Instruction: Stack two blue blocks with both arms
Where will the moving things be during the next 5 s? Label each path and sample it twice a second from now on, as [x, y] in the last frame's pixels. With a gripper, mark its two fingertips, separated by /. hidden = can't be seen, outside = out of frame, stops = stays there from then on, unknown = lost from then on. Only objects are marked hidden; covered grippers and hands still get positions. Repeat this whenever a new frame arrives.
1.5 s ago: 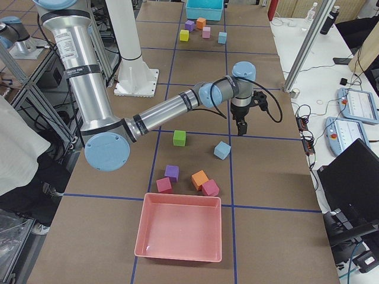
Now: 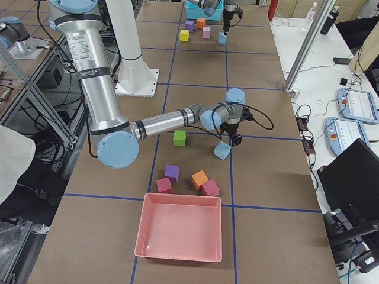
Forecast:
light blue block: [222, 150] [222, 150] [222, 150] [222, 150] [221, 151] [221, 150] [223, 143] [224, 122] [221, 99] [215, 90] [209, 80]
light blue block: [222, 38] [222, 38] [222, 38] [222, 38] [222, 39] [222, 39] [223, 38] [227, 36] [230, 37] [229, 44] [228, 51]
robot's left gripper: [224, 29]/[225, 35] [223, 31]/[224, 37] [223, 32]/[224, 38] [223, 32]/[224, 38] [223, 34]/[223, 39] [223, 36]/[223, 40] [224, 36]/[224, 39] [228, 32]/[228, 35] [232, 31]/[233, 35] [229, 41]/[232, 44] [227, 48]/[230, 51]
robot's right gripper: [222, 134]/[233, 145] [220, 136]/[231, 147] [219, 138]/[230, 149] [216, 143]/[227, 153] [216, 145]/[226, 154] [217, 147]/[224, 153] [219, 142]/[226, 149] [223, 120]/[230, 126] [220, 90]/[222, 97] [215, 78]/[215, 84] [209, 75]/[208, 81]

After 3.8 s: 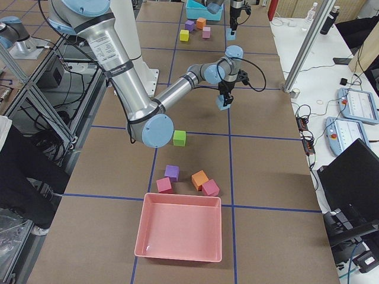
light blue block: [223, 102] [217, 93] [211, 83] stops
light blue block: [230, 34] [229, 42] [228, 49] [227, 53] [226, 55] [226, 56] hidden hidden hidden hidden hidden
robot's left gripper: [231, 31]/[232, 34] [231, 37]/[233, 40] [227, 46]/[230, 50] [227, 50]/[229, 53] [226, 52]/[228, 55] [225, 53]/[228, 56] [222, 57]/[224, 61] [216, 66]/[217, 70] [214, 69]/[214, 73] [211, 70]/[212, 74] [209, 68]/[210, 73]
robot's right gripper: [221, 99]/[225, 106] [217, 80]/[218, 87] [210, 75]/[210, 81] [209, 78]/[208, 83] [208, 78]/[207, 83] [209, 72]/[208, 82] [213, 78]/[214, 89] [218, 83]/[219, 94] [219, 85]/[221, 96] stops

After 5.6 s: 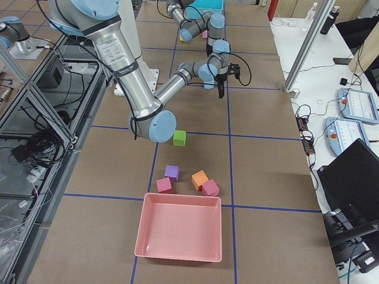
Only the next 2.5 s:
robot's left gripper: [209, 69]/[210, 74] [209, 68]/[210, 74] [213, 62]/[214, 68] [226, 32]/[226, 37] outside/[229, 4] outside
robot's right gripper: [219, 86]/[221, 98] [219, 86]/[221, 98] [224, 85]/[226, 96] [245, 105]/[246, 119] [244, 135]/[245, 152] [231, 149]/[229, 167]

